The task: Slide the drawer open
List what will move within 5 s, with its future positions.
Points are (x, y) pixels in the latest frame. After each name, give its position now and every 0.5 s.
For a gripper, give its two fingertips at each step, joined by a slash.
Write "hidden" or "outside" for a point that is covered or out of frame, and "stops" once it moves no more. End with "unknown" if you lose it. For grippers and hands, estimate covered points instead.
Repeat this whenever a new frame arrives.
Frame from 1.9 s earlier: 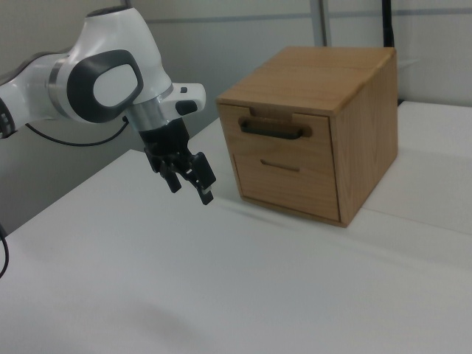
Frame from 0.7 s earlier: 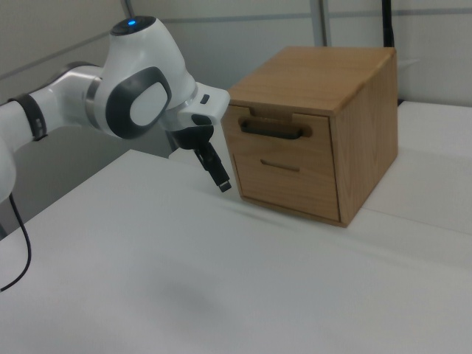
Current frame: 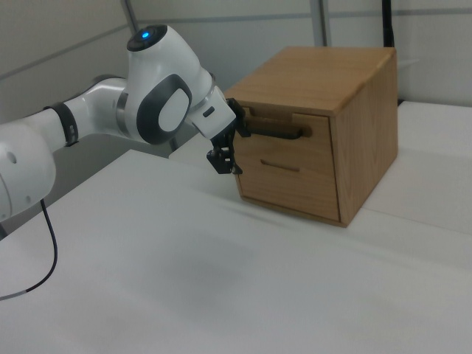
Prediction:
wooden drawer with black handle: (298, 122) (298, 122) (298, 122) (298, 122) (292, 128) (285, 134) (278, 141) (271, 148) (263, 155) (258, 160) (253, 165)
gripper: (242, 173)/(250, 139) (256, 159)/(263, 124) (270, 161)/(275, 129) (273, 156)/(276, 138) (274, 147)/(274, 144) (262, 158)/(263, 155) (249, 172)/(249, 168) (239, 182)/(239, 179) (230, 191)/(231, 187) (223, 197)/(223, 193) (216, 211)/(218, 201)

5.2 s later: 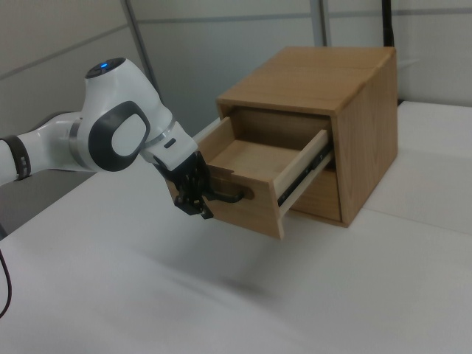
gripper: (213, 217)/(216, 201) (213, 227)/(219, 198) (210, 227)/(215, 197) (208, 225)/(213, 196) (204, 210)/(211, 179) (199, 187)/(206, 154) (187, 189)/(182, 163) (177, 197)/(156, 181) (180, 204)/(153, 194) (186, 203)/(157, 195) (186, 203)/(157, 195)

